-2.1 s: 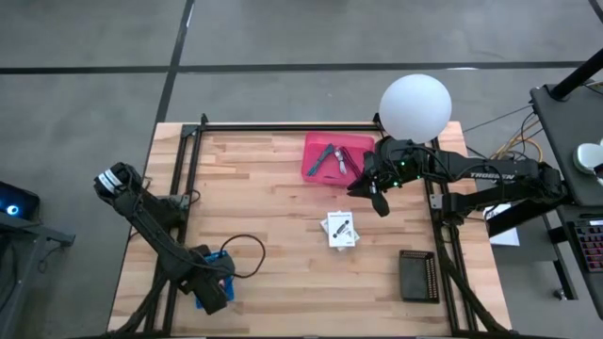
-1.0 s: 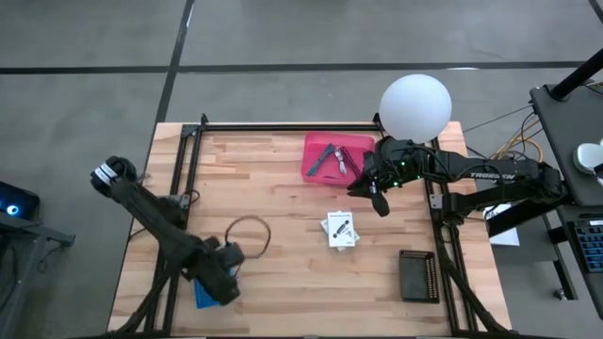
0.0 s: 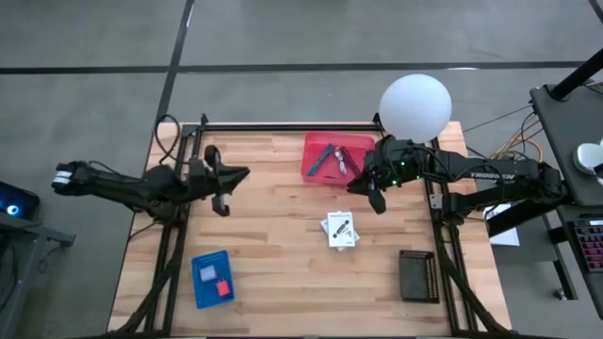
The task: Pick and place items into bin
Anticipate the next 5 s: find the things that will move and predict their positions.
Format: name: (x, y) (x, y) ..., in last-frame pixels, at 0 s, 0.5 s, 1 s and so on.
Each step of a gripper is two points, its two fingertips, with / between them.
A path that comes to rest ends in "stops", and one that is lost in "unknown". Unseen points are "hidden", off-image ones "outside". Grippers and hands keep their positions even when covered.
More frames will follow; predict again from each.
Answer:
robot's left gripper: (247, 165)/(248, 165) (231, 172)/(231, 172) (226, 177)/(226, 177) (230, 182)/(230, 182) (231, 185)/(231, 185) stops
robot's right gripper: (346, 191)/(346, 188) (341, 208)/(340, 198) (338, 241)/(335, 225) (330, 251)/(329, 236) (327, 254)/(330, 236) (326, 252)/(329, 235) (326, 254)/(326, 237) (329, 250)/(330, 234) (329, 248)/(332, 234) (330, 244)/(331, 238) (328, 247)/(328, 245)

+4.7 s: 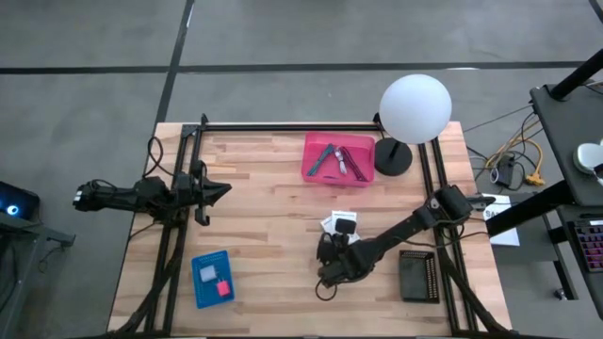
white box with black watch picture: (343, 228) (340, 230) (340, 230) (340, 230) (340, 230) (338, 229) (336, 231) (338, 233) (345, 228) (357, 232) hidden
robot's right gripper: (330, 245)/(330, 241) (323, 248)/(324, 244) (326, 258)/(328, 242) (331, 251)/(333, 235) (329, 246)/(331, 232) (327, 242)/(329, 236) (324, 242)/(324, 239) (328, 237)/(328, 235) (333, 230)/(333, 229) (355, 236)/(355, 236) (383, 263)/(383, 262)

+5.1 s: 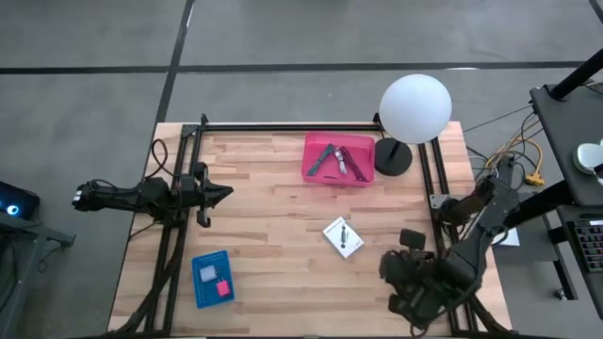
robot's right gripper: (387, 268)/(387, 267) (404, 277)/(404, 277) (408, 275)/(408, 274) (411, 280)/(411, 279) (410, 277)/(410, 277) (411, 280)/(412, 273) (417, 288)/(418, 280) (392, 281)/(396, 271) (365, 305)/(365, 292) (351, 275)/(353, 264) (333, 241)/(344, 225)

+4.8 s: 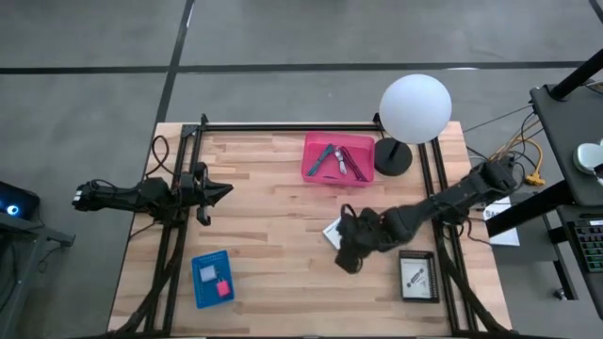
white box with grey watch picture: (343, 237) (343, 237) (342, 238) (342, 238) (342, 241) (344, 246) (345, 249) (345, 252) (351, 252) (366, 254) (382, 257)
robot's right gripper: (339, 250)/(348, 235) (341, 227)/(354, 215) (343, 227)/(357, 217) (341, 227)/(356, 217) (344, 233)/(354, 226) (348, 236)/(351, 234) (351, 239)/(351, 239) (350, 238)/(350, 238) (349, 236)/(349, 236) (367, 234)/(367, 234) (397, 252)/(397, 252)

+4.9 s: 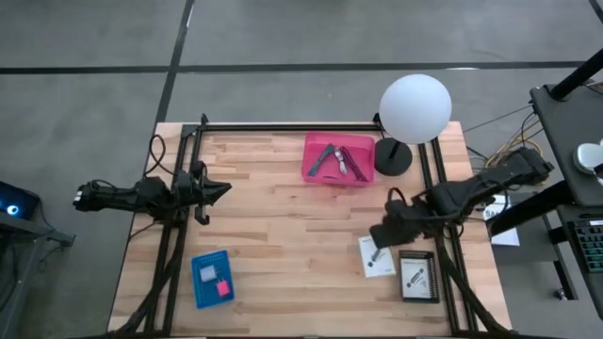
white box with grey watch picture: (377, 255) (396, 262) (415, 268) (418, 273) (418, 277) stops
robot's right gripper: (388, 245)/(388, 245) (423, 259)/(423, 259) (434, 258)/(434, 258) (431, 268)/(431, 268) (430, 268)/(430, 268) (428, 272)/(432, 270) (373, 245)/(377, 240) (340, 264)/(340, 263) (338, 219)/(338, 219) (376, 200)/(376, 200) (383, 196)/(383, 196)

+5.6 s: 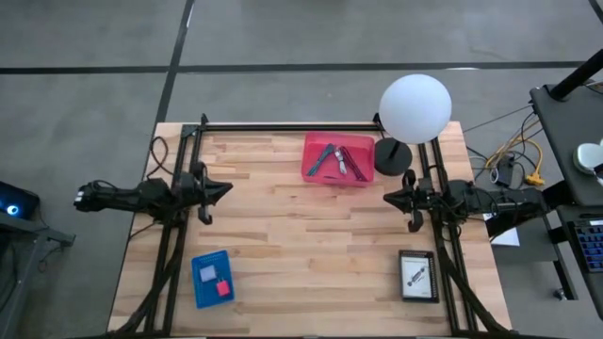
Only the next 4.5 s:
robot's left gripper: (233, 186)/(233, 186) (237, 194)/(237, 194) stops

